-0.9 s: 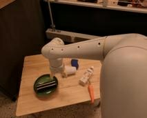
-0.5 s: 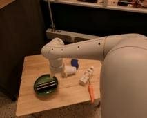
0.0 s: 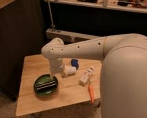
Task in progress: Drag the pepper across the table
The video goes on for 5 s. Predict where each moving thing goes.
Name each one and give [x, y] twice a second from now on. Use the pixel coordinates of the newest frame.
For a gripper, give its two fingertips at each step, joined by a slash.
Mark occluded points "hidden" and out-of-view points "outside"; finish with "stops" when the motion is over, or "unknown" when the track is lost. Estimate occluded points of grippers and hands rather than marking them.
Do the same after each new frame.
robot's right gripper: [52, 77]/[66, 76] [52, 77]/[66, 76] [52, 77]/[66, 76] [61, 78]/[76, 76] [78, 81]/[94, 81] [79, 81]/[94, 81] [81, 78]/[95, 76] [85, 82]/[98, 80] [86, 85]/[98, 83] [85, 87]/[97, 85] [85, 88]/[97, 86]

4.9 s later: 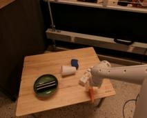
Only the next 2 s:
orange pepper: [91, 93] [91, 93] [91, 93] [88, 93] [76, 95]
small white bottle: [86, 76] [86, 76] [86, 76] [85, 76] [83, 76]
robot's right gripper: [86, 88]/[97, 86] [84, 89]/[96, 87] [85, 88]/[92, 87] [79, 89]/[86, 87] [67, 92]/[73, 89]

